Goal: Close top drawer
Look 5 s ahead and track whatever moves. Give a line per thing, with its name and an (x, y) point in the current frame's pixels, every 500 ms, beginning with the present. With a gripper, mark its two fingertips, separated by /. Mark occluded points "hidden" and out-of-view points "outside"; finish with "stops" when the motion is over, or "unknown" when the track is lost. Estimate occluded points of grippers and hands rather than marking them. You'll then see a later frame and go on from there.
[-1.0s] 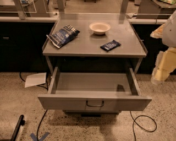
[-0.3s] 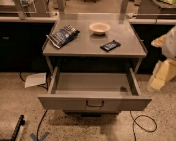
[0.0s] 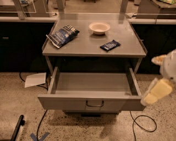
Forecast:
gray top drawer: (94, 91) (94, 91) (94, 91) (94, 91) (94, 91) (94, 91) (94, 91) (94, 91) (94, 89) (94, 85) (94, 82)
robot gripper with yellow fingers: (143, 104)/(152, 60) (135, 107)/(145, 74) (132, 101)/(139, 84) (134, 94)/(136, 90) (135, 94)/(136, 92) (131, 98)/(132, 96) (127, 101)/(128, 99) (123, 104)/(124, 102) (120, 104)/(120, 102) (116, 98)/(117, 96) (116, 92)/(117, 91)

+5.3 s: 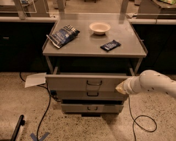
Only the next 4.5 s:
gray top drawer: (94, 80) (94, 79) (94, 78) (94, 77) (93, 75) stops
robot gripper with yellow fingers: (115, 89)/(116, 87) (117, 88)/(118, 86) (118, 85)/(119, 84) (119, 82)/(119, 80) (117, 80)/(118, 78) (117, 79)/(118, 77) (118, 80)/(119, 78) (121, 83)/(122, 82) (123, 86)/(124, 84) (123, 86)/(124, 84)

